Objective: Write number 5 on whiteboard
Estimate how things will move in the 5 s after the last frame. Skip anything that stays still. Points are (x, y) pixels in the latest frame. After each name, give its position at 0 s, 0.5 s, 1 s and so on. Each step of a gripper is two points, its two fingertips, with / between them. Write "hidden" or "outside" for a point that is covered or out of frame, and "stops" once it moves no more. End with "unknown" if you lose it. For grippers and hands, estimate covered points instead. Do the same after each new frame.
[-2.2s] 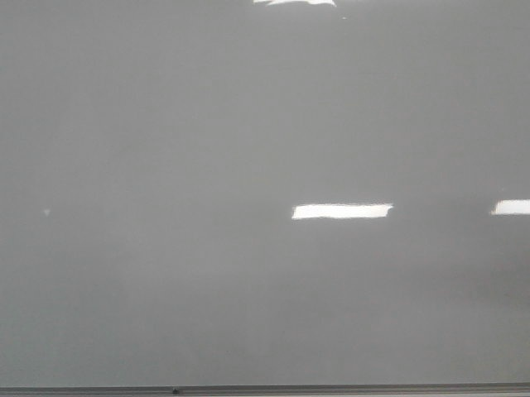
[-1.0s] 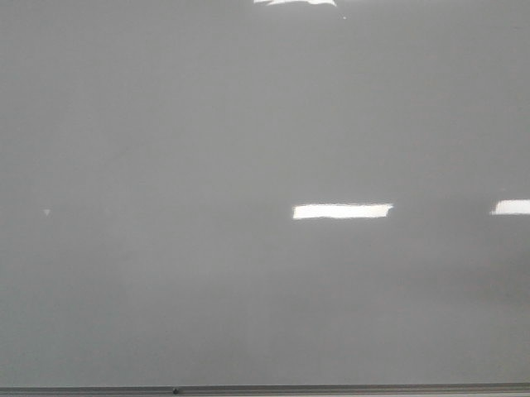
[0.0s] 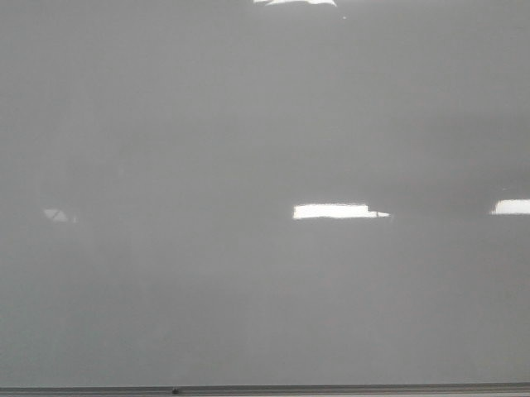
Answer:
black and white marker wrapped in tape: hidden hidden hidden hidden hidden hidden hidden hidden (56, 87) (147, 115) (162, 134)
left gripper: outside outside outside outside outside outside outside outside (36, 127)/(30, 103) (67, 194)/(67, 151) (59, 224)/(64, 171)

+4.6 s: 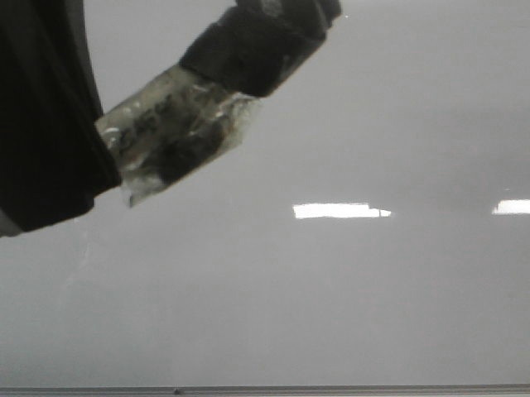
black and white marker wrapped in tape: (166, 121) (162, 136) (174, 124) (179, 120) (182, 119) (182, 127) (223, 151) (406, 106) (484, 0) hidden hidden
left gripper: (73, 208)/(75, 161) (57, 227)/(62, 173) (80, 215)/(82, 164) (92, 209)/(94, 159) (99, 205)/(101, 157) (97, 216)/(109, 152) (92, 256)/(155, 128) (97, 252)/(157, 128) (104, 238)/(151, 134) (111, 216)/(137, 142) (117, 195)/(122, 150)
right gripper: outside outside (344, 0)/(377, 29) (262, 47)/(307, 84) (183, 96)/(239, 140) (206, 107)/(253, 143) (258, 129)/(305, 163) (412, 103)/(455, 132) outside outside outside

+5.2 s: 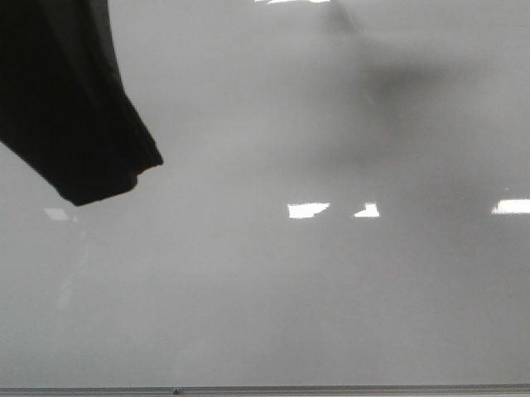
black and white marker wrapped in tape: hidden hidden (368, 26) (414, 26) (393, 11) (368, 0) (356, 12) hidden (410, 4) (305, 1) hidden
left gripper: (120, 186)/(116, 153) (120, 186)/(116, 153) (120, 186)/(116, 153) (120, 186)/(116, 153) (120, 186)/(116, 153) (120, 186)/(116, 153) (120, 186)/(116, 153) (123, 185)/(119, 153) (134, 30)/(130, 25) outside (176, 9)/(171, 0)
right gripper: outside outside (383, 16)/(382, 35) (432, 26)/(430, 40) (413, 11)/(414, 20) (386, 0)/(391, 6) (374, 13)/(376, 28) (439, 0)/(439, 0) (456, 0)/(454, 15) outside outside

